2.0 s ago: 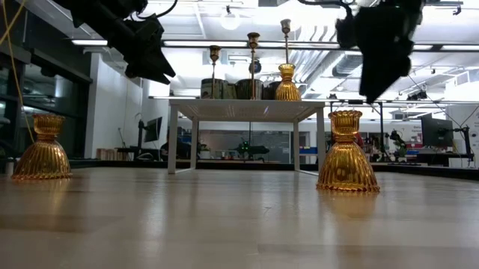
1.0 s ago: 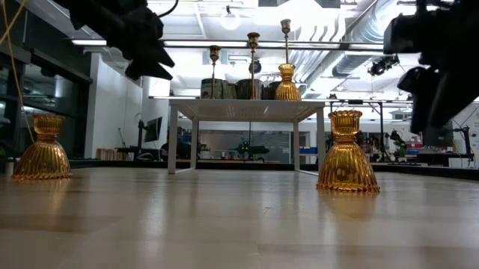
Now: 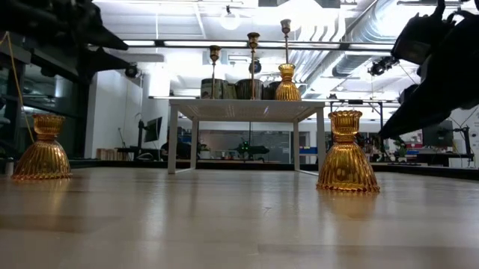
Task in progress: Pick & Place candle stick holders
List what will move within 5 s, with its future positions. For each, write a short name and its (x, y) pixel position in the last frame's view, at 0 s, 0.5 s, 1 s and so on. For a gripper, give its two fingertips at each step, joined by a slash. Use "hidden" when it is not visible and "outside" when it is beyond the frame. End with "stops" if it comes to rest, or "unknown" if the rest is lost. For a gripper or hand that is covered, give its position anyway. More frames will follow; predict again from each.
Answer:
amber ribbed glass candle holder: (347, 152) (347, 152) (347, 152) (347, 152) (347, 152) (347, 152) (335, 141) (304, 115) (273, 89) (256, 79) (248, 79)
robot's right gripper: (384, 127)/(376, 135) (357, 145)/(352, 149) (333, 143)/(332, 147) (327, 137)/(326, 142) (327, 136)/(325, 141) (327, 137)/(326, 140) (327, 138)/(326, 140) (304, 117)/(305, 122) (253, 75)/(260, 81) (237, 57)/(246, 61) (230, 55)/(239, 58)

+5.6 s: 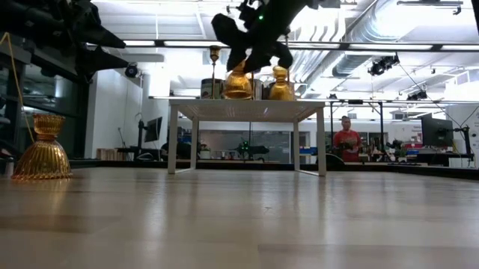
robot's right gripper: (229, 69)/(238, 72) (231, 71)/(240, 74) (233, 76)/(243, 79) (237, 77)/(246, 79) (237, 78)/(247, 81) (236, 77)/(249, 81) (236, 77)/(249, 80) (232, 77)/(251, 82) (232, 73)/(254, 79) (230, 69)/(251, 75) (228, 66)/(250, 71)

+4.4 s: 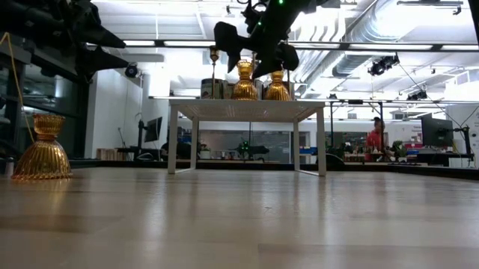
robot's right gripper: (230, 70)/(252, 76) (228, 66)/(250, 72) (231, 60)/(252, 64) (213, 40)/(230, 49) (220, 70)/(222, 71) (234, 85)/(234, 85) (237, 90)/(237, 90) (236, 92)/(236, 92) (226, 77)/(226, 77) (264, 66)/(264, 66) (335, 75)/(335, 75)

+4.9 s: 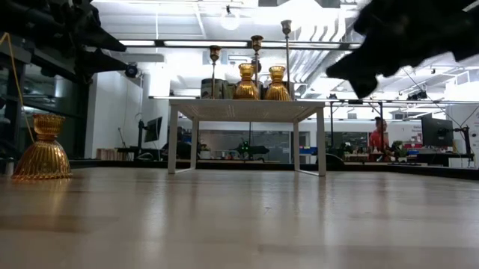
robot's right gripper: (324, 72)/(324, 72) (357, 77)/(357, 77) (368, 80)/(368, 80) (396, 66)/(396, 66) (376, 65)/(376, 65) stops

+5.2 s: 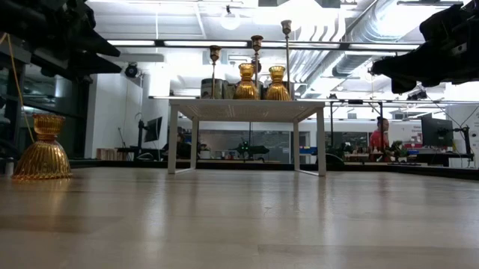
robot's left gripper: (122, 71)/(120, 55) (104, 81)/(107, 64) (79, 92)/(89, 77) (58, 94)/(66, 79) (32, 94)/(35, 80) outside/(4, 112) (5, 129)/(24, 123) (16, 138)/(32, 130) (20, 138)/(33, 131) (19, 141)/(28, 139) (21, 141)/(36, 140)

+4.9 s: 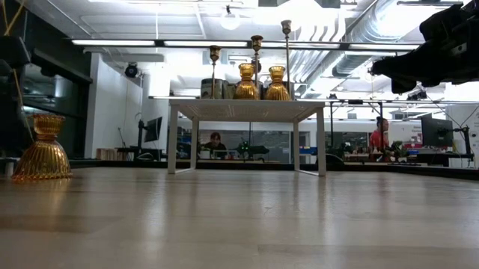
amber ribbed glass candle holder: (44, 147) (44, 147) (44, 147) (44, 147) (44, 147) (45, 146) (58, 123) (94, 87) (150, 66) (184, 71) (200, 61)
robot's left gripper: (12, 145)/(27, 143) (42, 132)/(55, 132) (50, 138)/(67, 136) (52, 138)/(63, 137) (55, 137)/(62, 136) (55, 137)/(61, 136) (68, 116)/(75, 114) (98, 82)/(107, 80) (151, 56)/(160, 53) (188, 65)/(198, 62) (207, 53)/(216, 51)

